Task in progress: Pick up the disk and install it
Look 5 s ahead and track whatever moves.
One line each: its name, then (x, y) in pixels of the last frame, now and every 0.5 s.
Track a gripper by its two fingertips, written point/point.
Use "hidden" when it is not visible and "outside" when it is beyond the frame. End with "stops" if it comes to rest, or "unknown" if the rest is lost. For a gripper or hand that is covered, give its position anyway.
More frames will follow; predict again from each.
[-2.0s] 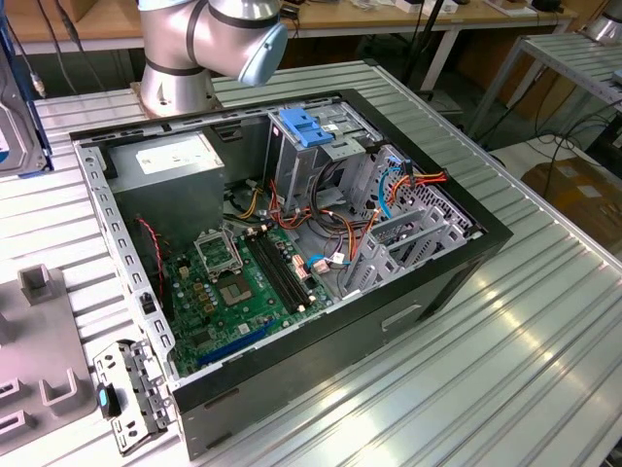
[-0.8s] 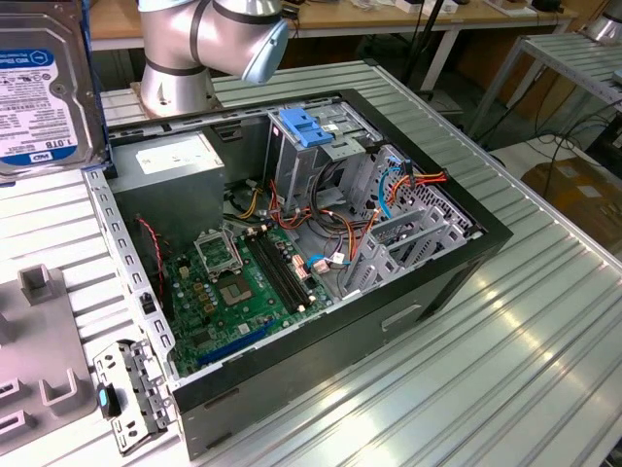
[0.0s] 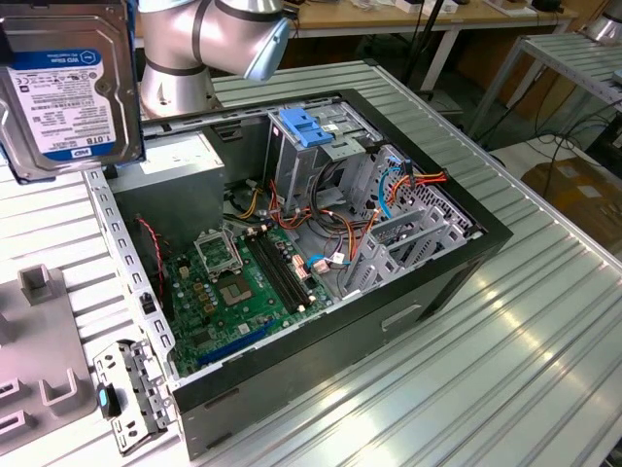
hard disk in blue caddy: (66, 86) (78, 87) (94, 89) (113, 88) (132, 85) (153, 83) (173, 82) (192, 81) (212, 80) stops
gripper: outside (16, 48)/(22, 70) (26, 53)/(33, 76) (60, 52)/(68, 73) (86, 50)/(95, 71) (108, 49)/(118, 69) (134, 47)/(145, 67) (157, 46)/(169, 65) (170, 45)/(182, 64) (178, 44)/(190, 63) (178, 44)/(190, 63)

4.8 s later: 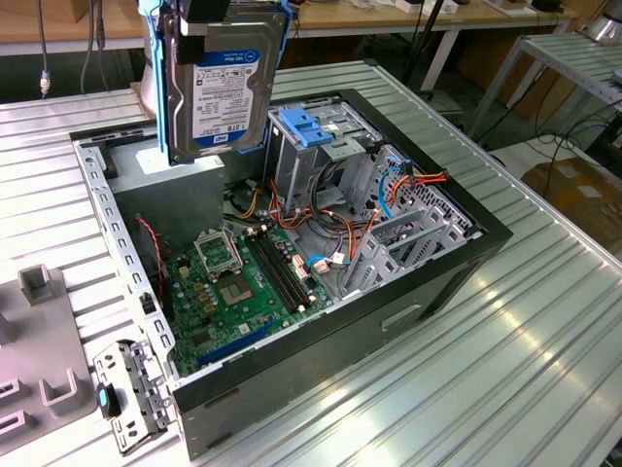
hard disk in blue caddy: (216, 80) (218, 82) (220, 84) (223, 87) (226, 91) (234, 99) (262, 109) (291, 111) (310, 108) (325, 109) (340, 113)
gripper: (178, 44)/(190, 63) (179, 45)/(191, 64) (183, 50)/(195, 69) (187, 56)/(200, 75) (189, 58)/(201, 78) (191, 60)/(204, 81) (211, 79)/(225, 100) (251, 78)/(266, 99) (283, 76)/(298, 95) (304, 75)/(320, 93) (312, 79)/(328, 98)

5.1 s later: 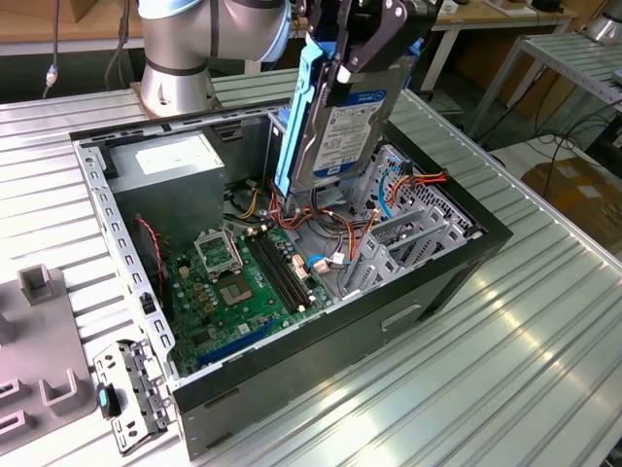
hard disk in blue caddy: (344, 117) (352, 125) (369, 128) (384, 133) (396, 144) (409, 151) (423, 148) (431, 146) (436, 146) (435, 152) (435, 157)
gripper: (314, 82)/(331, 100) (327, 93)/(344, 113) (342, 98)/(360, 117) (361, 96)/(379, 115) (377, 108)/(396, 128) (394, 119)/(414, 140) (409, 117)/(429, 136) (422, 114)/(442, 133) (426, 114)/(446, 132) (424, 118)/(444, 137) (424, 127)/(443, 146)

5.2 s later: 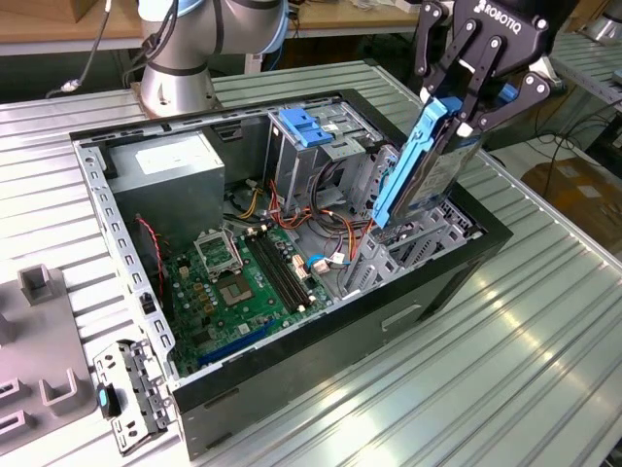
hard disk in blue caddy: (434, 160) (433, 168) (431, 174) (431, 179) (431, 180) (413, 216) (395, 252) stops
gripper: (425, 130)/(444, 148) (424, 138)/(443, 156) (424, 145)/(442, 163) (425, 151)/(443, 168) (425, 152)/(443, 169) (425, 152)/(443, 169) (417, 154)/(444, 180) (412, 163)/(438, 189) (413, 178)/(427, 193) (414, 197)/(414, 197) (410, 206)/(410, 206)

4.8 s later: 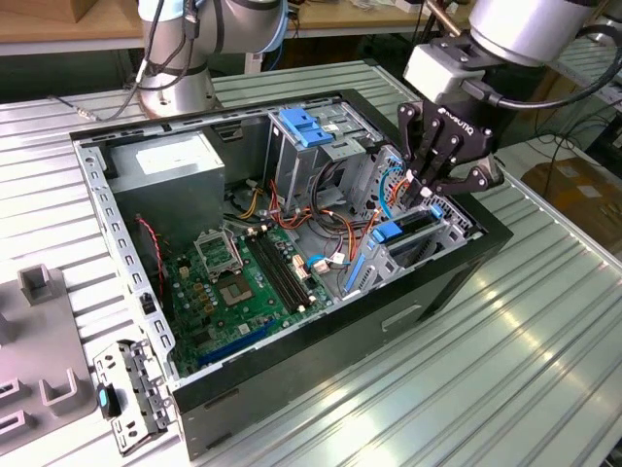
gripper: (412, 201)/(412, 202) (408, 211)/(408, 212) (408, 212)/(408, 212) (408, 212)/(408, 212) (410, 211)/(410, 211) (420, 207)/(420, 207) (427, 204)/(428, 204) (430, 202)/(431, 202) (437, 197)/(438, 197) (445, 192)/(445, 192) (448, 188)/(449, 189)

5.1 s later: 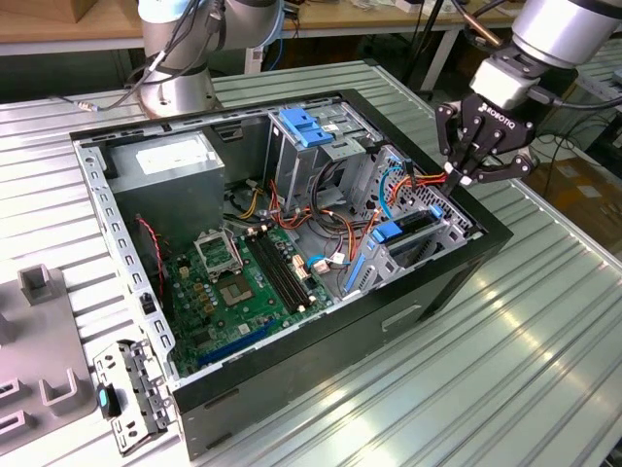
gripper: (449, 188)/(449, 189) (449, 188)/(450, 189) (450, 189)/(450, 189) (451, 185)/(452, 186) (448, 176)/(448, 176) (448, 175)/(449, 175) (450, 175)/(450, 175) (453, 172)/(453, 173) (449, 171)/(459, 175) (446, 172)/(461, 176) (442, 175)/(457, 179)

